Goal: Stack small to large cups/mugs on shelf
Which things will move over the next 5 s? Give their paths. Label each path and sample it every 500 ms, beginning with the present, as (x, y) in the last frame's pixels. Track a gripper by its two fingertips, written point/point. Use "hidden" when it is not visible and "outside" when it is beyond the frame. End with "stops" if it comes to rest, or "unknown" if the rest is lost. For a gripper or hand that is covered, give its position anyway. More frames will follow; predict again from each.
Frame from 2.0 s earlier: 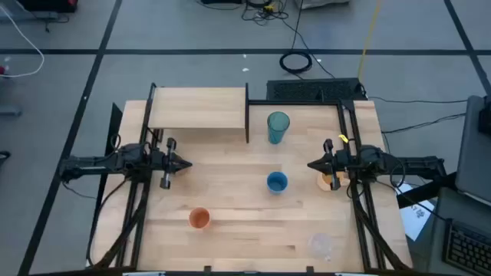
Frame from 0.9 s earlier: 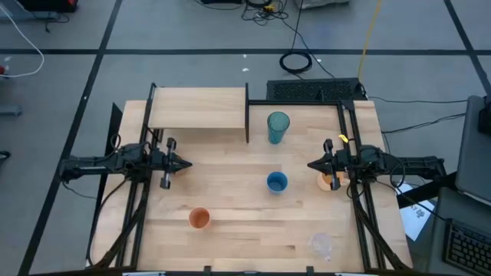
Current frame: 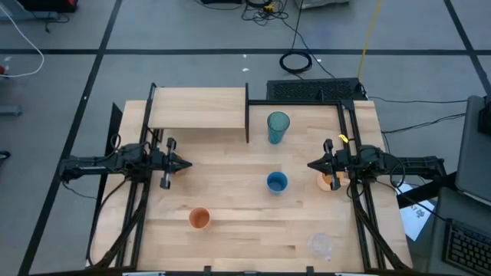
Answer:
robot's left gripper: (192, 165)/(192, 166) (192, 165)/(192, 166) (192, 165)/(192, 166) (192, 165)/(192, 166) (192, 165)/(192, 166) (192, 165)/(192, 166) (192, 165)/(192, 166) (192, 165)/(192, 166) (190, 162)/(190, 163) (188, 156)/(188, 156) (184, 143)/(184, 143)
robot's right gripper: (307, 167)/(307, 167) (307, 168)/(307, 168) (308, 166)/(308, 166) (310, 159)/(310, 159) (312, 148)/(312, 148) (309, 140)/(309, 140) (308, 137)/(308, 137) stops

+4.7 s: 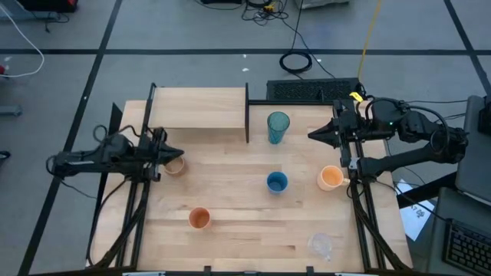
robot's left gripper: (184, 153)/(184, 153) (188, 140)/(188, 140) (200, 156)/(200, 156) (200, 166)/(200, 166) (206, 174)/(206, 174) (207, 175)/(207, 175) (210, 174)/(210, 174) (217, 174)/(217, 174) (236, 177)/(236, 177) (248, 182)/(248, 183) (251, 180)/(251, 180)
robot's right gripper: (308, 136)/(308, 136) (308, 137)/(308, 137) (308, 139)/(308, 139) (302, 147)/(302, 147) (301, 156)/(301, 156) (286, 154)/(286, 150) (284, 148)/(285, 139) (287, 152)/(285, 140) (283, 145)/(282, 133) (283, 134)/(283, 124) (280, 133)/(280, 125)

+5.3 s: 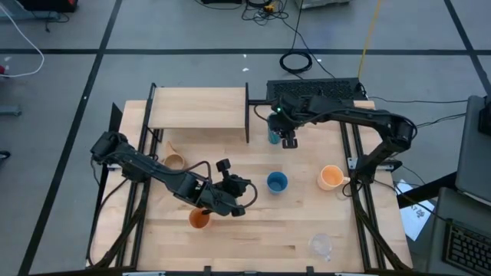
robot's left gripper: (251, 180)/(251, 181) (251, 181)/(251, 181) (253, 180)/(253, 181) (253, 180)/(253, 180) (252, 179)/(253, 180) (253, 179)/(253, 180) (253, 179)/(253, 180) (253, 173)/(254, 175) (248, 150)/(256, 166) (249, 140)/(262, 162) (252, 133)/(266, 156)
robot's right gripper: (278, 134)/(277, 127) (278, 132)/(278, 132) (285, 130)/(285, 130) (290, 136)/(290, 135) (288, 135)/(288, 135) (291, 136)/(291, 135) (291, 139)/(291, 139) (292, 141)/(292, 141) (294, 147)/(294, 147) stops

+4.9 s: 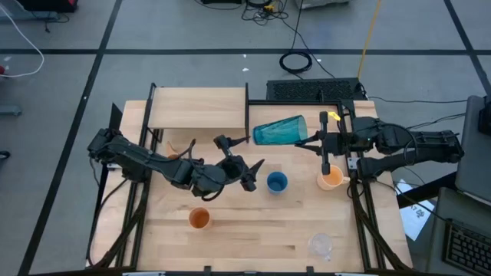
tall translucent teal cup: (281, 131) (280, 132) (280, 131) (275, 132) (272, 132) (272, 133) (265, 126) (266, 126) (263, 126) (260, 130) (260, 131)
robot's left gripper: (251, 136)/(265, 158) (258, 127)/(270, 150) (261, 121)/(266, 146) (262, 120)/(265, 145) (260, 123)/(262, 144) (261, 125)/(263, 146) (251, 120)/(254, 143) (244, 116)/(248, 139) (253, 125)/(256, 147) (254, 130)/(257, 151) (255, 131)/(257, 153)
robot's right gripper: (295, 144)/(295, 144) (295, 145)/(295, 144) (295, 143)/(295, 143) (289, 145)/(289, 144) (288, 144)/(288, 144) (293, 144)/(293, 138) (309, 148)/(309, 123) (299, 154)/(299, 132) (285, 152)/(285, 128) (261, 151)/(262, 124) (257, 152)/(256, 125)

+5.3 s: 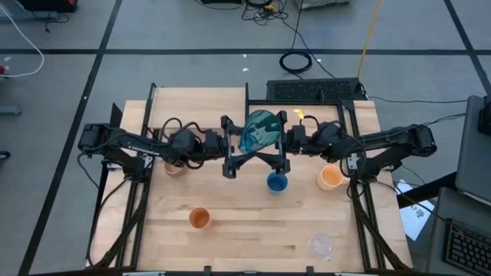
tall translucent teal cup: (259, 131) (262, 130) (263, 130) (268, 134) (267, 142) (258, 151) (255, 154) (256, 154) (257, 154) (253, 146) (243, 119)
robot's left gripper: (255, 131)/(257, 153) (256, 130)/(259, 151) (257, 128)/(260, 153) (251, 130)/(255, 155) (231, 137)/(235, 159) (242, 148)/(240, 171) (251, 156)/(248, 171) (248, 165)/(248, 165) (249, 166)/(249, 166) (243, 159)/(243, 159) (235, 132)/(235, 133)
robot's right gripper: (254, 150)/(253, 124) (251, 148)/(251, 124) (253, 147)/(253, 124) (265, 145)/(265, 121) (265, 161)/(263, 140) (258, 167)/(256, 147) (257, 168)/(256, 148) (257, 169)/(256, 148) (260, 171)/(257, 148) (271, 167)/(269, 143) (281, 165)/(281, 142)

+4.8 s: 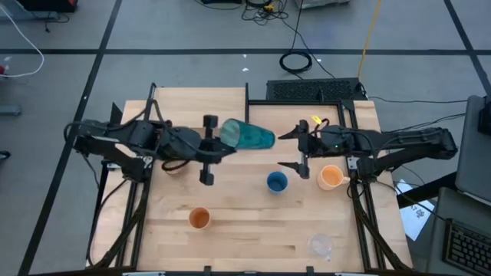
tall translucent teal cup: (247, 135) (238, 95) (235, 72) (232, 71) (231, 74) (226, 76) (221, 78) stops
robot's left gripper: (237, 147)/(237, 148) (230, 107)/(230, 108) (232, 84)/(232, 84) (231, 80)/(231, 81) (229, 84)/(229, 84) (222, 86)/(222, 86) (219, 85)/(219, 85) stops

